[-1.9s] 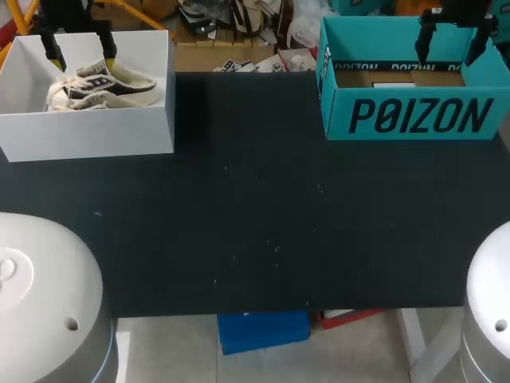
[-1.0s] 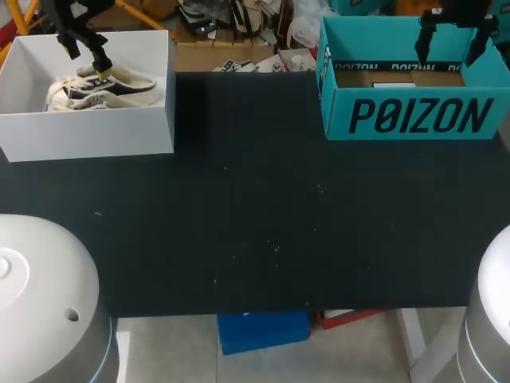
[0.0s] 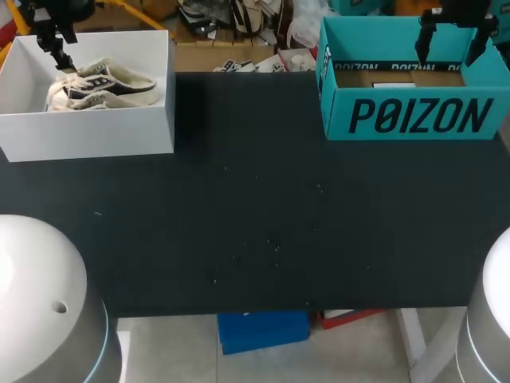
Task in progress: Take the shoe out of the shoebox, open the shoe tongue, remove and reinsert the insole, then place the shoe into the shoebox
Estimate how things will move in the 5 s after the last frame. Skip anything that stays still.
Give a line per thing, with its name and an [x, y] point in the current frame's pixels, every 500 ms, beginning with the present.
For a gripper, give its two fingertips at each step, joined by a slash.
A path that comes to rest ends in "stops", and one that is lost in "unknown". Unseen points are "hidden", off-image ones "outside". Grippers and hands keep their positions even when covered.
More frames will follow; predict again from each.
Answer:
black and white canvas shoe: [97, 108] [97, 108] [97, 108] [97, 108] [97, 108] [97, 108] [97, 107] [96, 103] [88, 79] [88, 58] [102, 44]
robot's left gripper: [73, 42]/[73, 70] [77, 45]/[78, 69] [86, 62]/[86, 79] [92, 78]/[91, 92] [95, 90]/[95, 101] [96, 102]/[96, 112] [98, 110]/[98, 115] [98, 104]/[98, 104] [84, 75]/[84, 76] [79, 33]/[79, 34] [97, 29]/[98, 30]

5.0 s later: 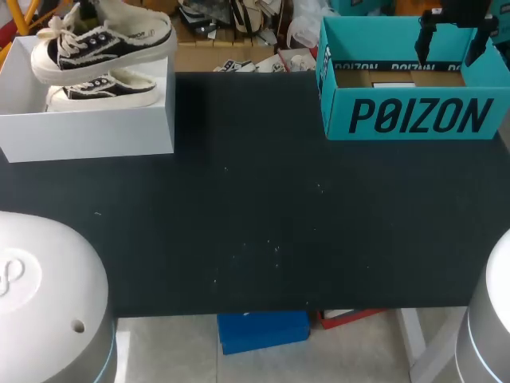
black and white canvas shoe: [102, 44] [134, 85] [166, 126] [190, 155] [209, 173] [218, 188] stops
robot's left gripper: [97, 29]/[98, 30] [136, 74]/[137, 75] [165, 111]/[165, 112] [189, 145]/[189, 145] [209, 161]/[208, 161] [220, 154]/[217, 165] [207, 119]/[198, 142] [183, 118]/[169, 145] [170, 128]/[157, 154] [148, 129]/[135, 156] [152, 132]/[139, 161]

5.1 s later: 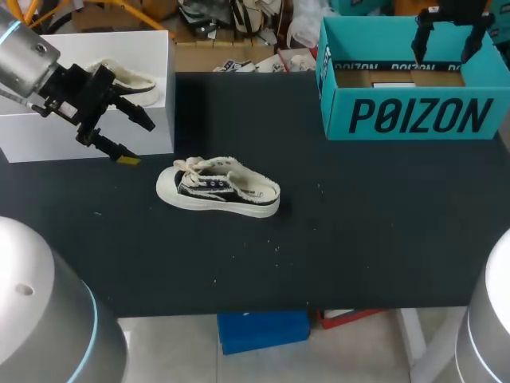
robot's right gripper: [419, 65]/[459, 62] [424, 81]/[457, 62] [404, 110]/[421, 80] [413, 119]/[408, 86] [371, 136]/[368, 101] [358, 143]/[356, 107] [333, 150]/[340, 119] [305, 173]/[315, 140] [287, 189]/[298, 158] [278, 198]/[289, 168] [267, 204]/[278, 175]

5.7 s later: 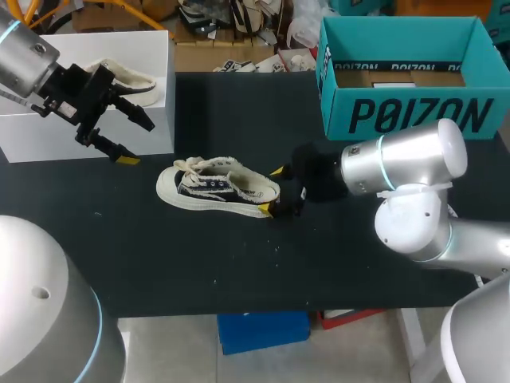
black and white canvas shoe: [218, 188] [218, 188] [218, 188] [222, 185] [233, 183] stops
robot's left gripper: [152, 132]/[138, 161] [152, 132]/[138, 161] [152, 132]/[138, 161] [152, 132]/[138, 161] [152, 132]/[138, 161] [152, 132]/[138, 161] [152, 132]/[138, 161] [157, 130]/[151, 156] [168, 134]/[173, 155] [187, 138]/[207, 151] [184, 143]/[217, 147]
robot's right gripper: [259, 209]/[269, 182] [255, 213]/[265, 186] [256, 211]/[264, 189] [262, 204]/[268, 181] [275, 201]/[279, 177] [278, 202]/[281, 178] stops

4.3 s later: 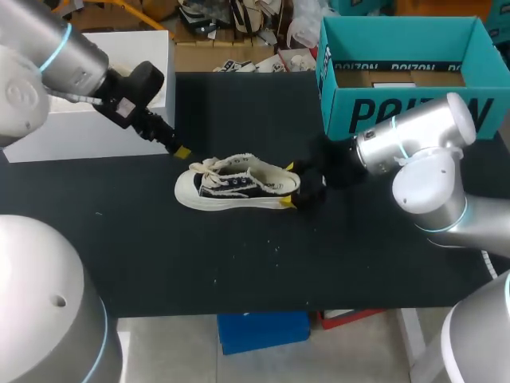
robot's left gripper: [174, 136]/[186, 154] [186, 140]/[215, 148] [199, 145]/[237, 145] [204, 139]/[242, 143] [221, 150]/[261, 158] [226, 161]/[262, 174] [219, 168]/[249, 182] [235, 171]/[240, 174] [236, 158]/[237, 159] [221, 150]/[222, 150] [209, 154]/[210, 155]

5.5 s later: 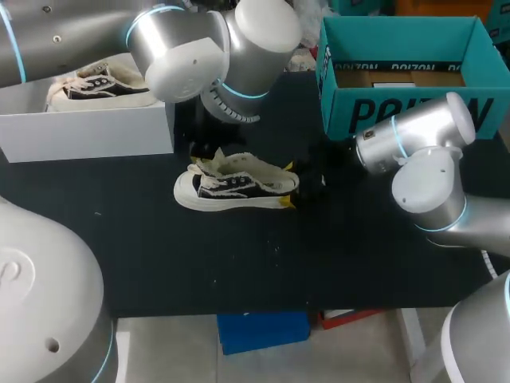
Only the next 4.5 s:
robot's left gripper: [194, 160]/[196, 160] [175, 164]/[193, 167] [169, 168]/[185, 171] [168, 165]/[186, 168] [198, 136]/[201, 137] [221, 140]/[221, 140] [225, 145]/[225, 145] [229, 150]/[229, 150] [231, 151]/[231, 151] [239, 157]/[239, 157]

